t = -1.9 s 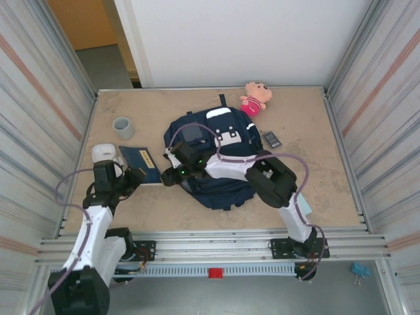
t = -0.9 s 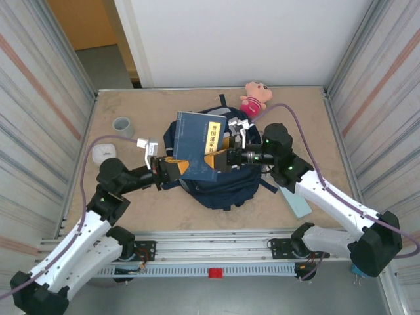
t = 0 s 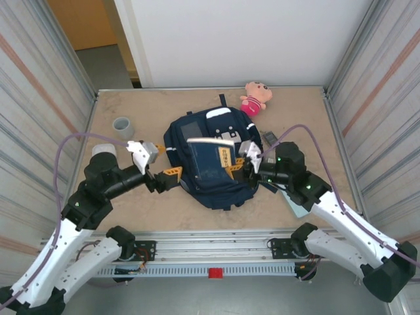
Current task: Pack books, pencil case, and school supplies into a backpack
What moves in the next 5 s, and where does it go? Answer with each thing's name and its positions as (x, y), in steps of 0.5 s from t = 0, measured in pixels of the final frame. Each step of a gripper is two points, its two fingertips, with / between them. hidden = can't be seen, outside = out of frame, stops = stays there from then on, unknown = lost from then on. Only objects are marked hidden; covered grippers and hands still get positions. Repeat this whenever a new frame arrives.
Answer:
dark blue book with yellow label: (213, 161) (209, 190) (205, 168) (209, 157) (212, 149) (223, 146) (266, 134) (285, 141) (292, 143) (290, 143) (286, 143)
navy backpack: (215, 157) (215, 157) (215, 157) (215, 157) (215, 157) (215, 157) (215, 157) (215, 157) (215, 157) (213, 155) (202, 156)
robot's left gripper: (165, 148)/(181, 167) (188, 171)/(193, 194) (189, 174)/(189, 176) (183, 157)/(184, 157) (194, 149)/(194, 149) (194, 148)/(196, 146) (191, 157)/(205, 169) (226, 153)/(235, 173) (238, 159)/(246, 178) (235, 153)/(244, 172) (228, 167)/(229, 167)
robot's right gripper: (226, 168)/(227, 166) (220, 190)/(220, 188) (233, 166)/(243, 148) (245, 152)/(252, 153) (236, 153)/(238, 157) (233, 152)/(233, 153) (272, 142)/(272, 143) (288, 151)/(289, 152) (295, 151)/(296, 152) (294, 151)/(295, 153) (291, 151)/(292, 152)

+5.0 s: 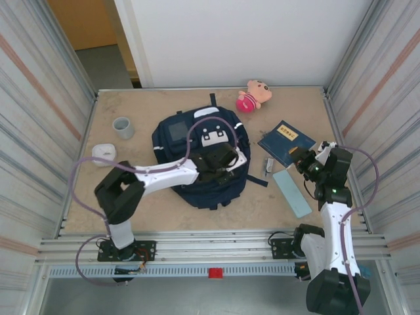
dark blue book with yellow label: (286, 143) (272, 146) (249, 178) (227, 169) (211, 160) hidden hidden hidden hidden hidden hidden
navy backpack: (202, 156) (191, 167) (188, 167) (189, 167) (192, 168) (192, 168) (192, 168) (193, 168) (192, 168) (191, 168) (194, 161)
robot's left gripper: (228, 167)/(228, 167) (210, 149)/(211, 149) (199, 138)/(200, 138) (202, 137)/(203, 137) (206, 135)/(206, 135) (206, 134)/(207, 135) (200, 131)/(201, 131) (203, 137)/(203, 138) (200, 156)/(216, 163) (168, 167)/(186, 166) (154, 172)/(170, 168)
robot's right gripper: (291, 151)/(292, 152) (283, 150)/(284, 151) (260, 180)/(261, 181) (234, 180)/(234, 181) (218, 165)/(219, 166) (199, 158)/(202, 161) (204, 163)/(217, 175) (229, 168)/(246, 177) (224, 180)/(239, 172) (207, 219)/(211, 200) (210, 200)/(210, 198)

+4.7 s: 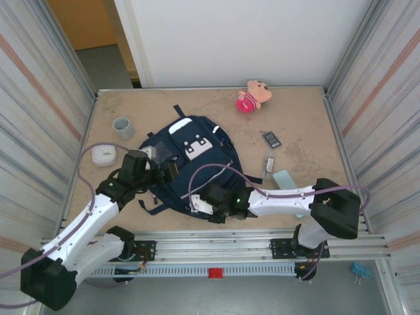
navy backpack: (191, 167) (196, 157) (200, 149) (200, 149) (199, 149) (195, 148) (194, 148) (197, 150) (200, 151) stops
robot's left gripper: (157, 172)/(174, 168) (153, 174)/(169, 171) (159, 182)/(170, 182) (167, 175)/(175, 177) (176, 172)/(176, 172) (198, 181)/(198, 181) (198, 174)/(207, 188) (183, 167)/(194, 188) (195, 172)/(199, 180) (198, 181)/(198, 182) (199, 182)/(199, 182)
robot's right gripper: (208, 210)/(208, 208) (220, 177)/(221, 176) (225, 170)/(225, 169) (223, 171)/(224, 170) (224, 169)/(224, 168) (215, 170)/(216, 169) (220, 169)/(220, 168) (224, 176)/(224, 175) (224, 178)/(224, 176) (222, 183)/(225, 170) (216, 198)/(219, 180)

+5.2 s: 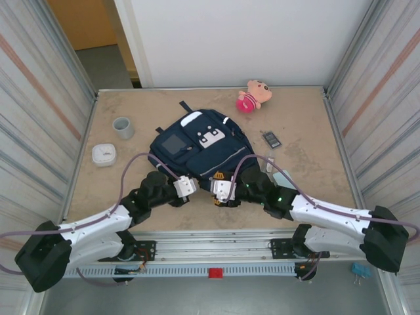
navy backpack: (202, 152) (202, 152) (202, 152) (202, 154) (203, 161) (204, 160) (203, 160) (201, 163) (199, 167) stops
robot's left gripper: (199, 182)/(199, 182) (199, 182)/(199, 182) (198, 181)/(198, 181) (199, 179)/(199, 180) (202, 177)/(208, 199) (223, 182)/(224, 195) (214, 184)/(214, 185) (192, 178)/(199, 196) (214, 180)/(220, 199) (221, 187)/(221, 188) (201, 188)/(201, 189)
robot's right gripper: (212, 195)/(215, 178) (206, 187)/(207, 176) (212, 177)/(212, 176) (230, 172)/(230, 172) (229, 182)/(230, 181) (230, 183)/(230, 183) (246, 174)/(247, 174) (239, 181)/(239, 181) (228, 187)/(229, 187) (237, 178)/(237, 178) (237, 181)/(237, 181)

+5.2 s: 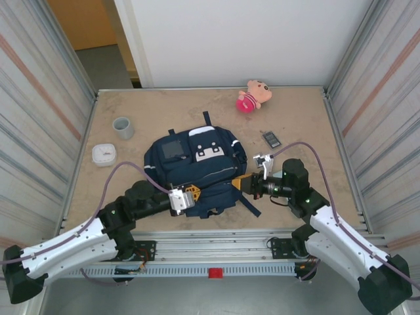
robot's left gripper: (198, 189)/(198, 189) (199, 190)/(199, 191) (198, 195)/(199, 213) (196, 176)/(204, 198) (193, 179)/(199, 202) (196, 189)/(198, 199) (188, 167)/(189, 168) (186, 160)/(187, 161) (186, 162)/(186, 163) (190, 160)/(200, 181) (201, 178)/(203, 194)
robot's right gripper: (235, 180)/(236, 180) (237, 179)/(247, 176) (241, 177)/(253, 187) (236, 182)/(248, 190) (234, 181)/(245, 187) (231, 181)/(243, 186) (233, 181)/(245, 185) (224, 187)/(235, 186) (215, 173)/(222, 174) (216, 169)/(217, 170) (215, 166)/(216, 166)

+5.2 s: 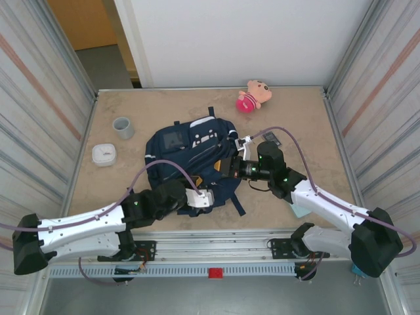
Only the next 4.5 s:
navy backpack: (193, 165) (191, 166) (190, 167) (190, 169) (190, 170) (190, 172) (190, 172) (189, 173) (187, 176) (187, 176)
robot's left gripper: (200, 179)/(202, 185) (189, 183)/(189, 183) (192, 187)/(192, 187) (195, 188)/(195, 188) (191, 180)/(191, 180) (187, 176)/(194, 190) (208, 181)/(209, 184) (199, 183)/(200, 183) (184, 161)/(197, 182) (178, 168)/(191, 187)
robot's right gripper: (215, 165)/(216, 166) (224, 171)/(233, 170) (215, 197)/(222, 192) (207, 195)/(212, 190) (218, 182)/(219, 182) (225, 191)/(225, 191) (225, 187)/(225, 187) (237, 173)/(238, 173) (237, 161)/(249, 162) (225, 172)/(237, 171)

